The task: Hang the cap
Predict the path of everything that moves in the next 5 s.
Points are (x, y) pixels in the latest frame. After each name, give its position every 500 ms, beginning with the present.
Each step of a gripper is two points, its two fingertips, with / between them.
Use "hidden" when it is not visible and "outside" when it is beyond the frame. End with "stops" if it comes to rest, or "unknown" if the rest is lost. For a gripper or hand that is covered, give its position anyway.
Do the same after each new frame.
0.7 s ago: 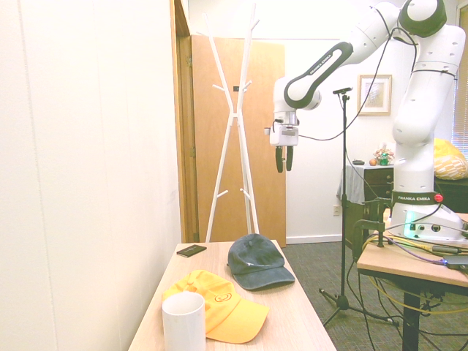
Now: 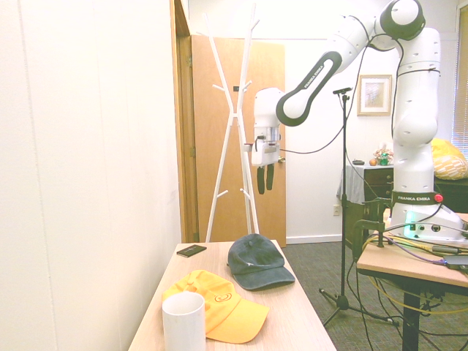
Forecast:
dark baseball cap: (259, 263) (258, 263) (258, 263) (257, 263) (253, 248) (244, 210) (237, 170) (236, 122) (235, 85) (239, 95) (242, 105)
robot gripper: (261, 194)/(269, 190) (254, 217)/(261, 213) (247, 241)/(252, 237) (246, 244)/(249, 241) (245, 227)/(246, 225) (241, 186)/(242, 185) (237, 145)/(239, 145) (235, 101)/(236, 101) (234, 67)/(235, 67) (236, 75)/(237, 75) (238, 83)/(240, 83)

